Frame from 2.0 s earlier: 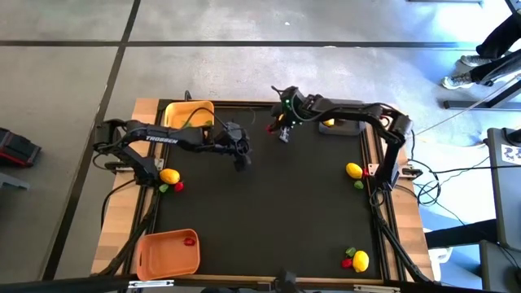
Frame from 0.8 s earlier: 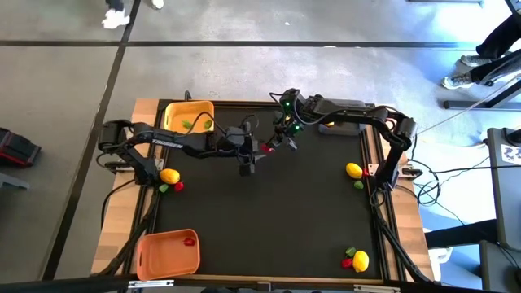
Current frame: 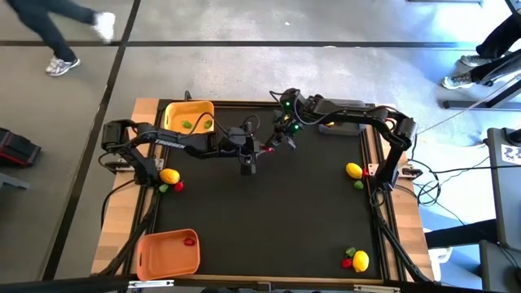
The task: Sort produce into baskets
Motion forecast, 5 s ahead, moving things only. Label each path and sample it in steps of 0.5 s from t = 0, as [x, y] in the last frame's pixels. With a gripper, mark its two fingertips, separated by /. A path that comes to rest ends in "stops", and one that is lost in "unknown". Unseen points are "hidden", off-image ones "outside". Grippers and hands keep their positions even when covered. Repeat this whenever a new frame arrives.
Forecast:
red strawberry: [268, 149] [262, 155] [252, 167] [234, 194] [214, 219] [201, 231] [188, 243] [185, 248] stops
left gripper: [269, 151]/[268, 147] [265, 157]/[264, 153] [256, 170]/[256, 166] [237, 196]/[238, 193] [216, 222]/[218, 218] [202, 234]/[205, 230] [187, 245]/[192, 241] [181, 251]/[190, 243] [186, 247]/[197, 237] [183, 218]/[195, 211] [178, 201]/[189, 195]
right gripper: [265, 146]/[271, 151] [281, 154]/[290, 161] [285, 164]/[295, 173] [276, 172]/[283, 183] [274, 172]/[278, 185] [271, 171]/[276, 184] [269, 171]/[274, 183] stops

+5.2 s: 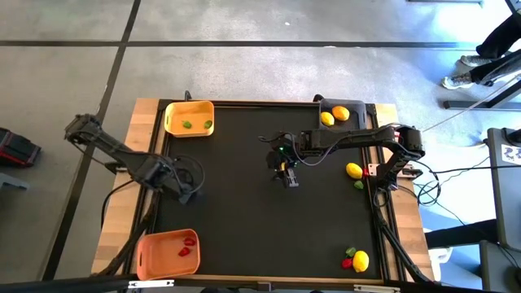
left gripper: [176, 198]/[186, 191] [173, 194]/[183, 186] [173, 192]/[182, 184] [173, 191]/[182, 182] [173, 190]/[181, 181] [173, 190]/[181, 181] [174, 189]/[181, 182] [175, 189]/[181, 183] [177, 193]/[183, 187] [183, 203]/[188, 198] [192, 230]/[198, 225]

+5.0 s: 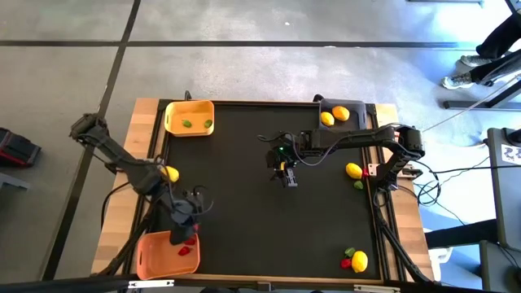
red strawberry: [195, 227] [190, 234] [187, 237] [182, 240] [168, 256] stops
left gripper: [192, 230]/[198, 225] [188, 236]/[194, 232] [184, 240]/[191, 236] [180, 240]/[193, 232] [182, 231]/[195, 223] [182, 208]/[194, 201] [180, 193]/[189, 184] [177, 186]/[185, 174] [176, 185]/[183, 173] [175, 181]/[180, 167] [172, 183]/[177, 166]

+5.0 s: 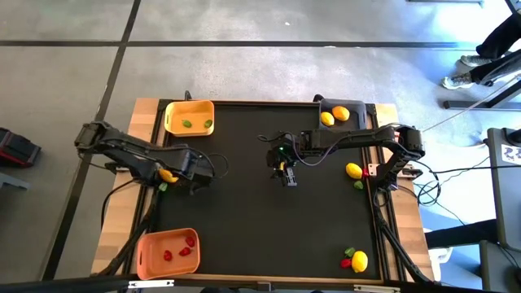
yellow lemon: [168, 174] [168, 174] [168, 174] [168, 174] hidden hidden hidden [221, 168] [233, 165] [242, 159] [244, 154]
left gripper: [172, 183]/[177, 166] [167, 183]/[173, 166] [166, 182]/[171, 166] [167, 181]/[172, 167] [175, 180]/[180, 166] [184, 178]/[188, 164] [196, 176]/[199, 163] [221, 175]/[224, 163] [232, 171]/[234, 160] [242, 166]/[240, 155] [245, 161]/[241, 150]
right gripper: [268, 167]/[271, 178] [268, 167]/[271, 178] [267, 166]/[271, 178] [269, 166]/[272, 177] [276, 166]/[279, 178] [284, 167]/[287, 178] [288, 166]/[291, 178] [282, 163]/[283, 176] [274, 159]/[275, 173] [270, 159]/[270, 175] [269, 160]/[268, 176]

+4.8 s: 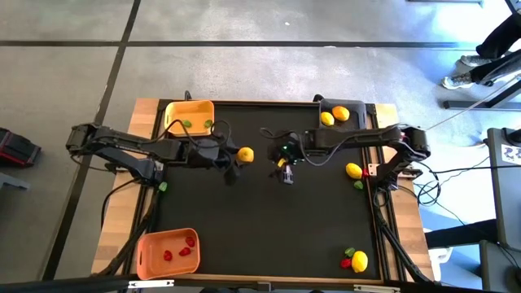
yellow lemon: [244, 155] [243, 152] [242, 149] [243, 148] [244, 147] [244, 147] [244, 148] [252, 146] [267, 138] [285, 125] [302, 112]
left gripper: [245, 163]/[242, 151] [246, 159]/[241, 148] stops
right gripper: [269, 160]/[269, 177] [268, 160]/[268, 174] [262, 152]/[260, 173] [257, 146]/[253, 166] [252, 140]/[246, 159] [247, 141]/[244, 156] [247, 142]/[243, 155] [253, 140]/[249, 154] [268, 132]/[263, 147] [285, 120]/[281, 134] [302, 106]/[297, 121]

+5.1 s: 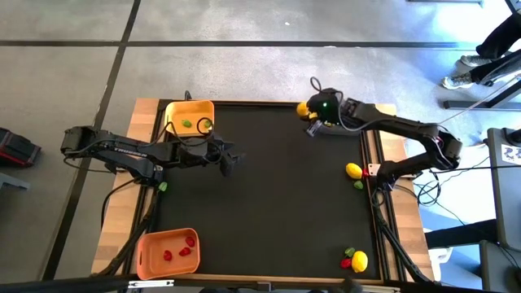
yellow lemon: [305, 110] [319, 104] [328, 102] [330, 106] [332, 111] [336, 123] stops
right gripper: [305, 103]/[300, 118] [319, 98]/[313, 111] [328, 97]/[321, 108] [331, 101]/[323, 112] [332, 102]/[324, 114] [330, 102]/[321, 117] [325, 108]/[321, 125] [329, 124]/[327, 141] [334, 141]/[333, 157] [339, 154]/[340, 169] [348, 160]/[348, 175]
bottom gripper: [346, 278]/[350, 278] [355, 267]/[358, 267] [360, 260]/[363, 260] [359, 258]/[362, 258] [360, 257]/[363, 257] [364, 263]/[367, 263] [372, 278]/[376, 278] outside outside outside outside

